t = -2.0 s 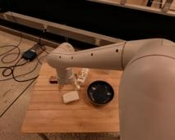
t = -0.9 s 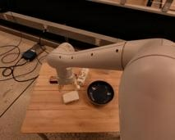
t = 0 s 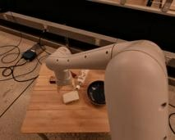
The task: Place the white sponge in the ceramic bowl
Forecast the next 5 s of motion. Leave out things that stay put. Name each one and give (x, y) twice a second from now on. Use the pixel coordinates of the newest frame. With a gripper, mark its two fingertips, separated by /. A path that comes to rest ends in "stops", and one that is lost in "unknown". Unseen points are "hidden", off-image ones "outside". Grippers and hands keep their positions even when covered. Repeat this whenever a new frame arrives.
white sponge: (71, 97) (71, 97) (71, 97) (71, 97) (71, 97) (71, 97) (73, 97) (73, 94) (76, 85) (87, 83) (94, 84)
robot's right gripper: (59, 93)/(75, 91) (61, 96)/(76, 91) (62, 98)/(76, 93) (61, 100)/(75, 94) (62, 101)/(75, 94) (64, 100)/(72, 96) (69, 97)/(70, 97) (68, 94)/(69, 94) (71, 86)/(72, 86) (81, 82)/(83, 82) (89, 82)/(90, 82)

